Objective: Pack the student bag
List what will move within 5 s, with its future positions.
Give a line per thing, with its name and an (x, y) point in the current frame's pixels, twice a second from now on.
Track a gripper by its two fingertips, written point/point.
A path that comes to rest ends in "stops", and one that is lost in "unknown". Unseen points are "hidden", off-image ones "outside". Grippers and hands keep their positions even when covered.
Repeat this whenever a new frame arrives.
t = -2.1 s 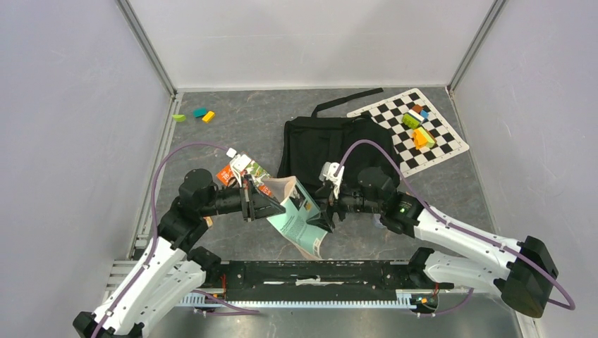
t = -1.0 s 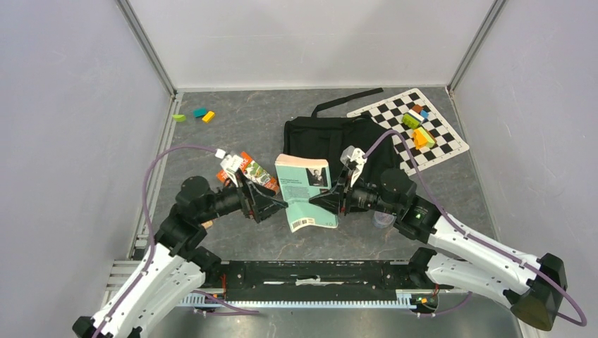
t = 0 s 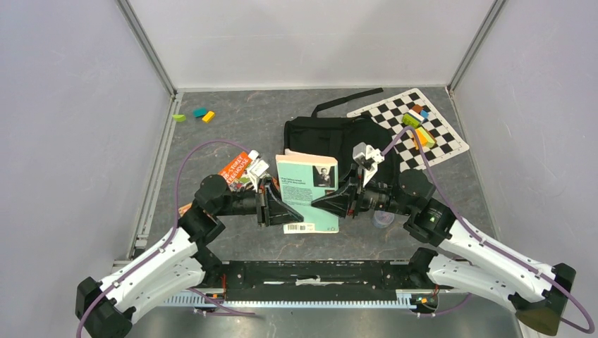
mint green paperback book: (308, 193) (306, 173) (317, 154) (325, 148) (333, 141) (376, 111) (437, 120) (441, 125) (434, 126) (424, 129) (411, 135)
robot's left gripper: (303, 214)/(303, 217) (306, 197)/(306, 200) (321, 179)/(322, 181) (330, 173)/(331, 176) (321, 161)/(331, 173) (323, 167)/(345, 173) (371, 169)/(395, 176) (371, 172)/(395, 178) (370, 169)/(387, 173) (369, 165)/(386, 168) (367, 154)/(367, 154)
robot's right gripper: (312, 199)/(314, 193) (315, 207)/(324, 185) (325, 196)/(331, 180) (332, 182)/(334, 176) (341, 173)/(343, 170) (379, 140)/(385, 139) (434, 148)/(440, 150) (438, 153)/(445, 154) (433, 152)/(440, 153) (427, 152)/(433, 153) (418, 156)/(424, 156)

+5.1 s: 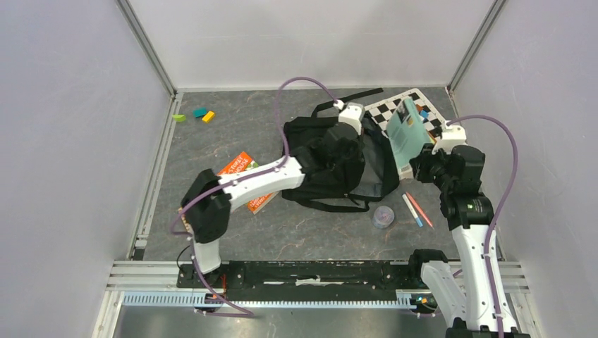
mint green paperback book: (408, 136) (382, 164) (372, 169) (365, 168) hidden hidden hidden hidden (320, 169) hidden hidden
black backpack: (338, 159) (339, 159) (339, 170) (336, 173) (331, 173) (331, 172) (329, 170) (326, 168) stops
small clear round container: (383, 217) (383, 217) (386, 230) stops
robot's left gripper: (364, 145)/(364, 145) (361, 153)/(361, 153) (361, 151)/(361, 151) (360, 152)/(360, 152) (360, 154)/(360, 154) (357, 152)/(357, 152) (349, 150)/(349, 150) (354, 152)/(354, 152) (330, 142)/(330, 142) (285, 161)/(304, 161) (232, 172)/(256, 165)
robot's right gripper: (412, 159)/(418, 159) (386, 185)/(391, 184) (378, 182)/(382, 182) (350, 181)/(353, 181) (339, 177)/(342, 177) (333, 173)/(343, 173) (344, 172)/(349, 172) (332, 170)/(333, 170) (341, 169)/(351, 169) (356, 174)/(377, 171) (330, 172)/(348, 159)

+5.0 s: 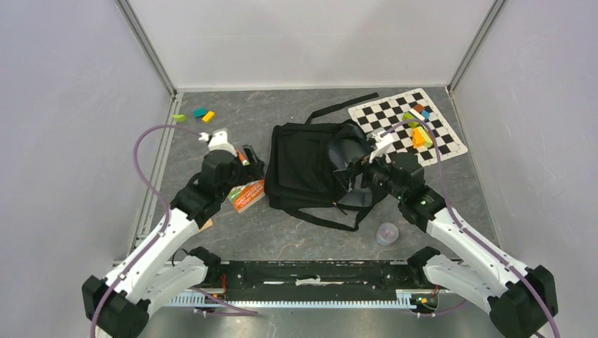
orange Treehouse book: (238, 181) (238, 181) (238, 181) (238, 181) (235, 180) (232, 183) (231, 172) (245, 149) (282, 147) (279, 154) (276, 162)
robot's left gripper: (237, 168)/(262, 163) (208, 195)/(229, 180) (216, 198)/(232, 182) (224, 195)/(236, 182) (223, 191)/(233, 181) (219, 198)/(231, 185) (204, 173)/(222, 157) (212, 151)/(231, 144) (236, 159)/(249, 158) (273, 167)/(281, 168) (278, 169)/(280, 170)
robot's right gripper: (334, 172)/(353, 160) (267, 174)/(282, 155) (244, 178)/(258, 164) (245, 185)/(259, 175) (242, 182)/(253, 176) (246, 180)/(246, 180) (243, 174)/(243, 174) (278, 142)/(279, 142) (302, 150)/(303, 150) (294, 161)/(294, 161) (302, 170)/(316, 154)

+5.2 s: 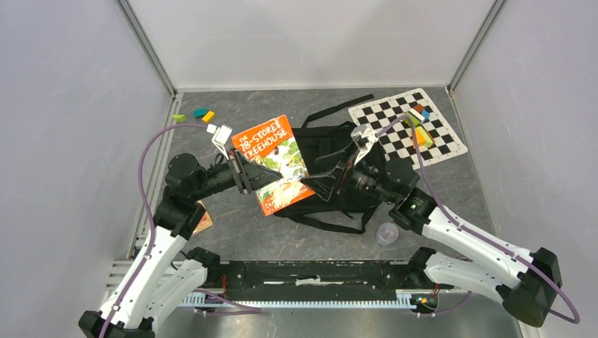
orange Treehouse book: (275, 165) (280, 174) (299, 171) (355, 149) (409, 142) (416, 144) (417, 145) (400, 151) (369, 163) (356, 168) (350, 171)
robot's left gripper: (279, 172)/(281, 173) (288, 187)/(289, 190) (285, 178)/(291, 190) (298, 179)/(316, 185) (361, 186)/(385, 195) (367, 180)/(393, 187) (363, 177)/(381, 183) (344, 171)/(344, 171) (334, 160)/(334, 160) (331, 165)/(331, 165) (330, 166)/(330, 166)
robot's right gripper: (302, 178)/(315, 160) (295, 191)/(296, 174) (298, 183)/(299, 179) (366, 152)/(372, 150) (417, 138)/(424, 138) (427, 142)/(434, 142) (423, 143)/(431, 144) (407, 150)/(413, 150) (372, 162)/(377, 161) (354, 174)/(359, 174) (350, 167)/(354, 167)

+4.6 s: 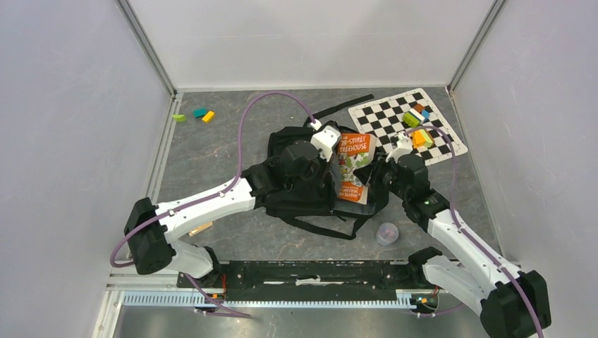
orange Treehouse book: (355, 168) (348, 173) (331, 170) (319, 168) (317, 168) hidden hidden hidden hidden hidden hidden
black backpack: (326, 172) (325, 173) (323, 174) (320, 174) (320, 175) (320, 175) (320, 176) (320, 176) (315, 172) stops
robot's left gripper: (330, 166)/(330, 166) (331, 167)/(331, 167) (335, 168)/(335, 168) (336, 169)/(336, 169) (325, 169)/(325, 169) (324, 179)/(344, 195) (273, 197)/(295, 196) (265, 214)/(285, 206) (270, 186)/(274, 183) (252, 147)/(268, 137) (260, 126)/(282, 123)
robot's right gripper: (355, 171)/(360, 171) (347, 172)/(351, 173) (333, 177)/(337, 178) (315, 172)/(321, 173) (341, 163)/(364, 164) (367, 162)/(394, 161) (367, 164)/(393, 161) (369, 176)/(377, 174) (353, 195)/(353, 195) (321, 209)/(327, 206) (349, 161)/(369, 157)

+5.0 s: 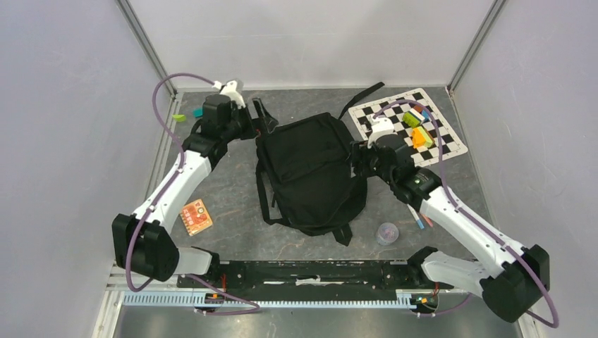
robot's left gripper: (255, 127)/(277, 123) (311, 163)/(327, 179) (301, 162)/(314, 175) (307, 166)/(307, 166) (303, 164)/(303, 164) stops
robot's right gripper: (346, 162)/(367, 157) (360, 160)/(372, 156) (355, 168)/(366, 167) (363, 166)/(364, 166) (371, 153)/(371, 153) (356, 158)/(362, 155) (346, 159)/(351, 155) (347, 162)/(349, 160) (351, 160)/(351, 160) (361, 172)/(361, 172) (345, 175)/(357, 164)

